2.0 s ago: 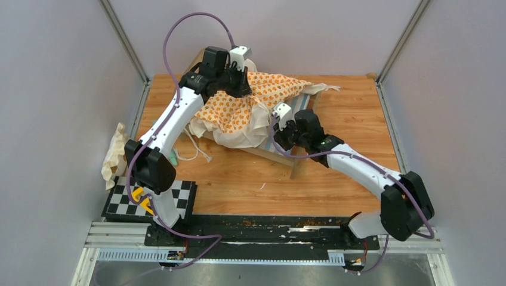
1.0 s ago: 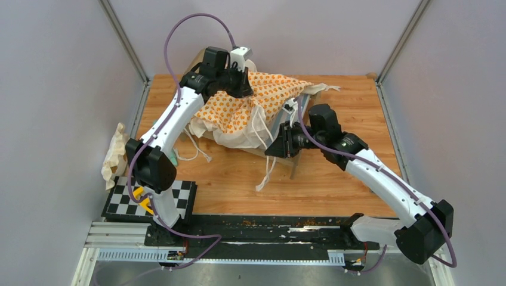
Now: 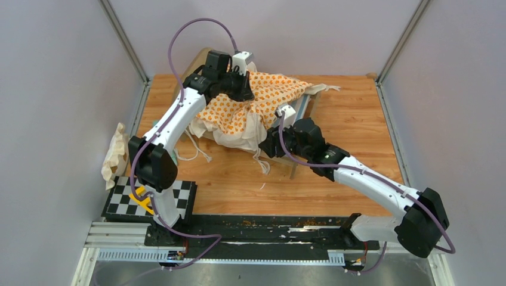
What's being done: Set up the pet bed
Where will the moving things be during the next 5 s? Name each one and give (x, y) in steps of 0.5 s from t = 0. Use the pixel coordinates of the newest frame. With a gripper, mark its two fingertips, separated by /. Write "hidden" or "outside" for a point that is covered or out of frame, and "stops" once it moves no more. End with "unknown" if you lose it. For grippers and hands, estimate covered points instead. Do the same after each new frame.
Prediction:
robot's right gripper: (260, 144)/(267, 140) (257, 149)/(264, 146) (248, 144)/(257, 140) (245, 142)/(255, 138) (245, 144)/(252, 141) (248, 146)/(257, 142) (247, 145)/(249, 144) (256, 156)/(257, 155) (283, 145)/(284, 144) (294, 132)/(296, 131) (296, 126)/(301, 125)

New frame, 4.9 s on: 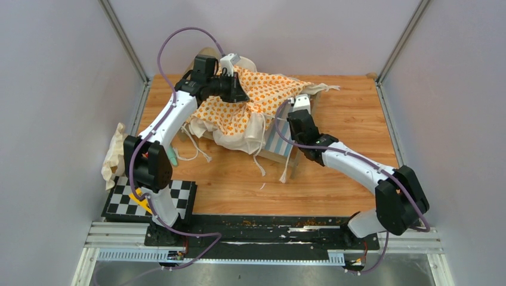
robot's left gripper: (248, 99)/(248, 99) (249, 99)/(249, 99) (249, 99)/(249, 99) (251, 101)/(251, 101) (257, 104)/(257, 104) (257, 105)/(257, 105) (261, 107)/(261, 107) (272, 117)/(272, 117) stops
robot's right gripper: (296, 126)/(301, 125) (302, 120)/(306, 120) (306, 113)/(308, 112) (305, 100)/(307, 100) (300, 105)/(302, 104) (296, 120)/(300, 119) (296, 138)/(303, 136) (300, 148)/(314, 144) (304, 150)/(319, 147) stops

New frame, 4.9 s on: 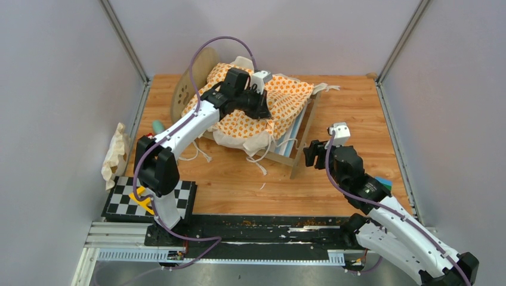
robot's right gripper: (304, 149)/(320, 146) (304, 148)/(319, 146) (304, 148)/(320, 146) (304, 147)/(319, 145) (304, 147)/(319, 145) (304, 147)/(320, 145) (305, 147)/(321, 145) (320, 139)/(336, 141) (343, 135)/(360, 141) (336, 144)/(354, 146) (330, 141)/(352, 141)

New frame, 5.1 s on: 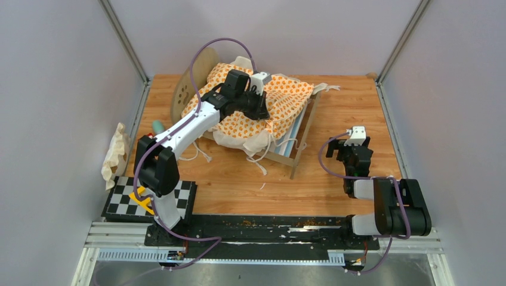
robot's right gripper: (330, 141)/(352, 141) (330, 141)/(352, 141) (330, 141)/(352, 141) (330, 141)/(352, 141) (330, 141)/(352, 141) (330, 141)/(352, 141) (330, 141)/(352, 141) (336, 124)/(360, 125) (321, 116)/(344, 116) (282, 142)/(291, 135) (271, 152)/(277, 145)

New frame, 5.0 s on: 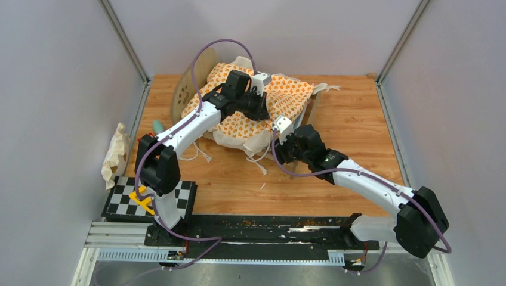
robot's left gripper: (269, 118)/(269, 118) (269, 118)/(269, 118) (274, 122)/(274, 122) (279, 114)/(279, 114) (279, 109)/(279, 109) (279, 108)/(279, 108) (279, 110)/(279, 110) (278, 114)/(278, 114) (281, 117)/(281, 117) (286, 123)/(286, 123) (290, 129)/(291, 129)
robot's right gripper: (271, 151)/(278, 144) (277, 144)/(278, 144) (292, 133)/(292, 133) (283, 145)/(290, 139) (274, 144)/(281, 137) (276, 135)/(279, 133) (290, 130)/(291, 130) (294, 140)/(294, 140) (290, 146)/(296, 143) (301, 145)/(311, 141) (305, 149)/(320, 143)

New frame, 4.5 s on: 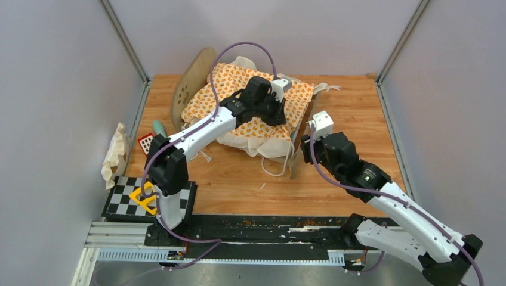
robot's left gripper: (286, 123)/(286, 123) (290, 129)/(291, 129) (283, 114)/(294, 122) (291, 137)/(303, 146) (293, 141)/(305, 150) (300, 149)/(308, 155) (302, 148)/(307, 151) (302, 147)/(307, 149) (303, 146)/(308, 149) (298, 143)/(302, 147) (292, 130)/(296, 133)
robot's right gripper: (301, 145)/(311, 141) (305, 149)/(320, 144) (311, 155)/(327, 154) (343, 151)/(358, 155) (342, 152)/(358, 156) (343, 153)/(358, 157) (348, 159)/(363, 163) (347, 161)/(363, 164) (341, 161)/(356, 164) (333, 163)/(346, 167) (316, 164)/(328, 169)

